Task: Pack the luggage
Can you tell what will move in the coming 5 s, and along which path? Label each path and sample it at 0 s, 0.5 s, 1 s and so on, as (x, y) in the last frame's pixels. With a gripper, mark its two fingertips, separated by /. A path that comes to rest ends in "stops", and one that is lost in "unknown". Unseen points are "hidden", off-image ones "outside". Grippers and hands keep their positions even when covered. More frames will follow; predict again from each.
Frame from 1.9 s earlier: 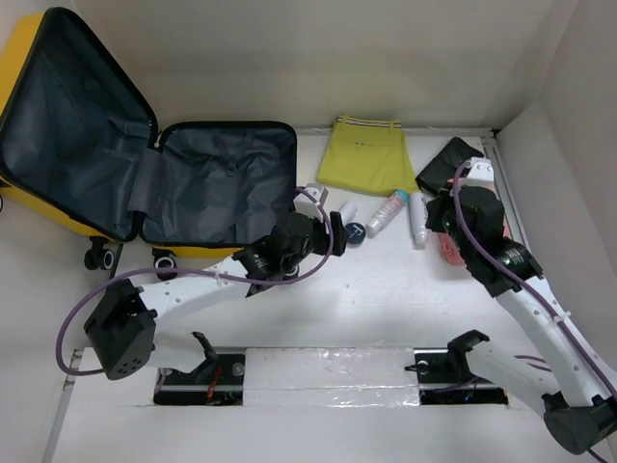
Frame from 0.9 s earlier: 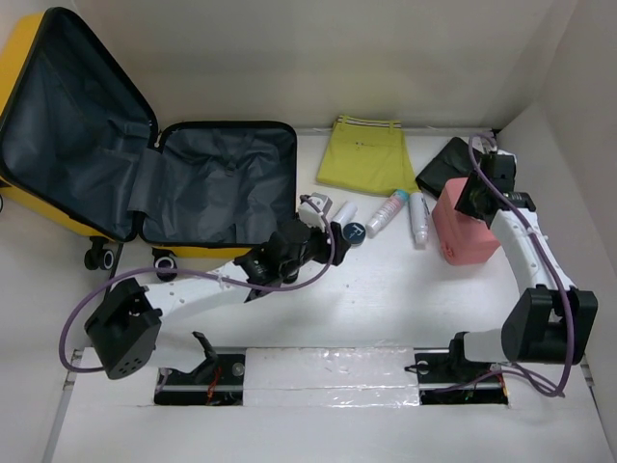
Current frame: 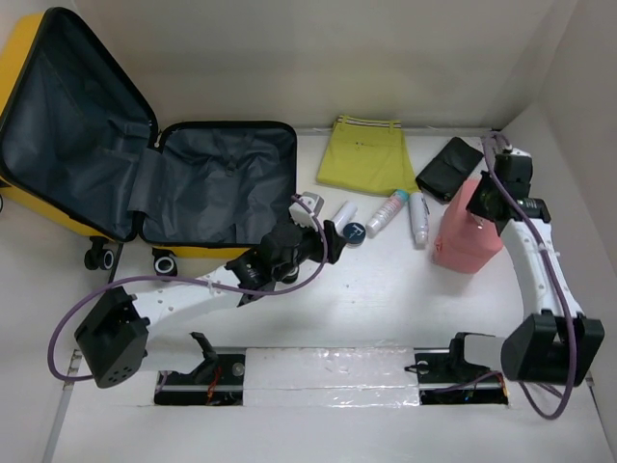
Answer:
pink cosmetic case: (468, 227) (342, 196) (226, 172) (224, 191) (224, 191) (224, 191) (224, 191) (217, 165) (216, 155) (194, 165) (187, 171)
robot's left gripper: (325, 230)/(345, 237) (291, 203)/(309, 206) (224, 188)/(240, 183) (200, 186)/(218, 173) (222, 148)/(245, 133) (199, 177)/(218, 163) (218, 173)/(224, 169) (211, 152)/(215, 151) (207, 134)/(212, 134) (180, 143)/(185, 143) (156, 135)/(191, 132)
robot's right gripper: (476, 204)/(476, 204) (401, 147)/(401, 147) (231, 142)/(231, 142) (225, 143)/(241, 145) (354, 172)/(355, 172) (345, 217)/(357, 213) (343, 226)/(355, 221) (345, 225)/(356, 220) (346, 224)/(358, 219) stops

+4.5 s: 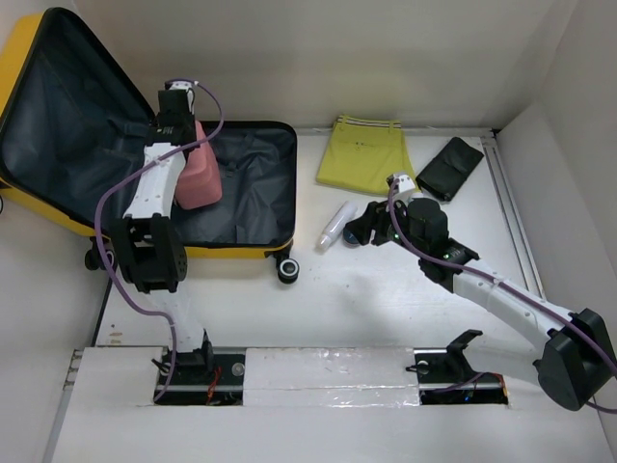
small white bottle: (336, 227) (336, 227) hidden hidden hidden hidden hidden hidden (242, 164) (236, 188) (236, 189)
round dark blue jar: (354, 233) (354, 233) hidden hidden (356, 234) (357, 235) (364, 244) (364, 244) (364, 244) (364, 244) hidden
robot's left gripper: (180, 143)/(185, 143) (156, 135)/(191, 132) (311, 127)/(338, 130) (337, 230)/(359, 238) (328, 221)/(348, 226) (334, 216)/(348, 220) (334, 221)/(347, 225) (296, 147)/(312, 146) (224, 180)/(244, 171) (293, 180)/(320, 176) (345, 243)/(379, 253)
robot's right gripper: (347, 223)/(360, 218) (348, 222)/(361, 218) (391, 209)/(391, 209) (424, 206)/(432, 208) (420, 209)/(428, 211) (416, 211)/(423, 213) (415, 211)/(422, 213) (412, 211)/(420, 213) (405, 213)/(413, 214) (413, 211)/(413, 211) (417, 209)/(434, 214)

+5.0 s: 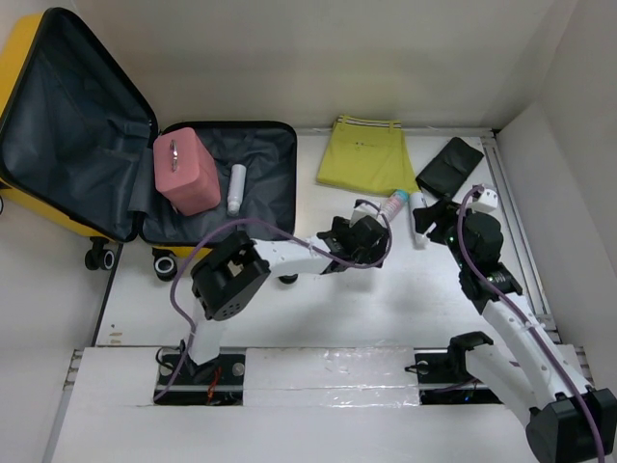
pink bottle with teal end: (387, 213) (387, 213) (387, 213) (387, 213) hidden hidden hidden hidden hidden hidden (271, 204)
robot's left gripper: (345, 244)/(378, 254) (355, 240)/(375, 246) (320, 213)/(343, 214) (248, 223)/(277, 211) (301, 200)/(337, 198) (368, 211)/(398, 224) (372, 216)/(385, 222) (317, 192)/(334, 192) (260, 208)/(277, 203) (275, 192)/(308, 184) (383, 215)/(416, 220)
robot's right gripper: (416, 208)/(434, 214) (413, 209)/(430, 214) (410, 210)/(427, 214) (407, 211)/(424, 215) (420, 211)/(420, 211) (421, 208)/(431, 211) (421, 209)/(432, 212) (417, 210)/(427, 213) (413, 210)/(424, 213) (408, 216)/(426, 224) (465, 197)/(465, 197)

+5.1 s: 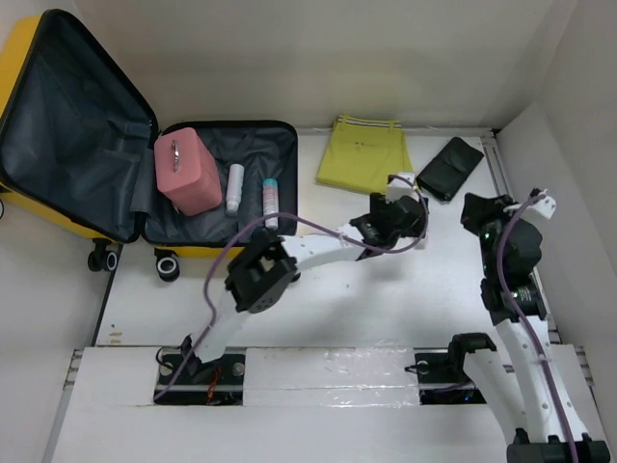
white spray bottle: (418, 220) hidden hidden hidden hidden hidden (236, 213) stops
black pouch: (449, 169) (449, 169) (449, 169) (449, 169) (449, 169) (449, 169) (449, 169) (449, 168) (447, 167) (450, 160) (430, 144)
robot's left gripper: (387, 216)/(420, 221) (408, 219)/(437, 222) (392, 228)/(406, 230) (333, 192)/(349, 190) (243, 192)/(256, 186) (238, 188)/(272, 172) (315, 232)/(349, 236) (309, 230)/(342, 237) (298, 226)/(330, 231) (292, 224)/(324, 228) (286, 224)/(317, 226)
robot's right gripper: (468, 193)/(468, 193) (442, 196)/(449, 199) (434, 197)/(444, 200) (423, 199)/(433, 202) (409, 204)/(419, 206) (405, 207)/(419, 211) (438, 191)/(455, 205) (453, 186)/(463, 197) (451, 177)/(460, 188) (455, 186)/(456, 186) (458, 137)/(458, 138)

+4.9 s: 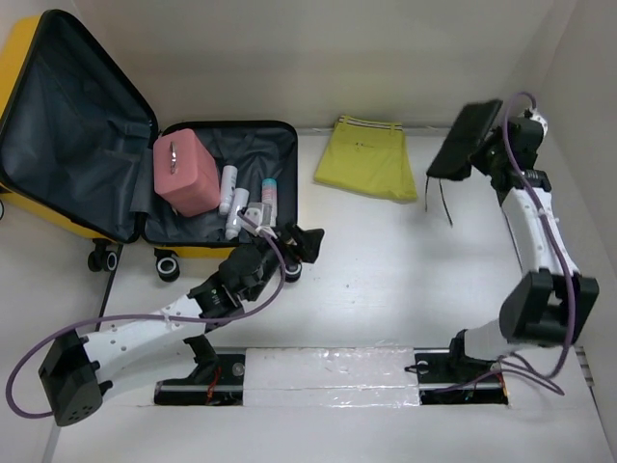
black pouch: (464, 140) (316, 159) (238, 183) (239, 200) stops
folded yellow garment: (366, 159) (366, 159) (366, 159) (366, 159) (366, 159) (366, 159) (366, 163) (374, 182) (378, 192) (379, 189) (363, 184)
robot's left gripper: (290, 225)/(322, 228) (248, 214)/(273, 209) (239, 206)/(267, 195) (322, 194)/(356, 185) (371, 210)/(391, 199) (391, 204)/(403, 193) (398, 205)/(400, 203) (374, 246)/(396, 241) (343, 228)/(360, 215) (358, 215)/(360, 213) (353, 210)/(356, 208)
robot's right gripper: (471, 153)/(472, 153) (318, 140)/(319, 140) (283, 159)/(299, 165) (397, 194)/(398, 194) (428, 220)/(436, 225) (424, 229)/(433, 233) (424, 231)/(432, 234) (423, 230)/(432, 233) (422, 229)/(431, 232) (421, 229)/(429, 232) (421, 223)/(429, 225)

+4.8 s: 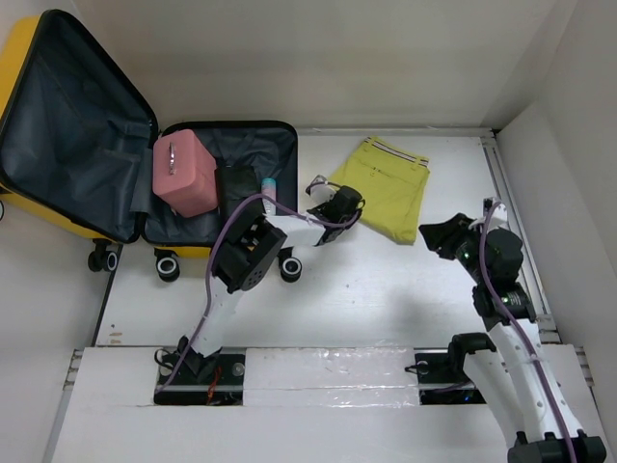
folded yellow garment: (379, 188) (328, 175) (299, 171) (292, 174) (293, 173) (290, 170) (283, 165) (257, 162) (231, 171) stops
robot's left gripper: (354, 212)/(356, 210) (341, 167)/(344, 166) (219, 126)/(222, 124) (231, 156)/(250, 146) (251, 181)/(268, 172) (267, 177)/(270, 175) (252, 145)/(255, 143) (201, 154)/(204, 152) (171, 165)/(196, 151) (80, 175)/(101, 144) (47, 250)/(58, 222)
robot's right gripper: (421, 225)/(429, 227) (417, 214)/(426, 216) (401, 211)/(408, 213) (400, 212)/(407, 214) (393, 216)/(401, 218) (392, 217)/(399, 219) (390, 218)/(398, 219) (390, 217)/(398, 219) (388, 218)/(397, 220) (369, 225)/(369, 225) (343, 238)/(347, 236)

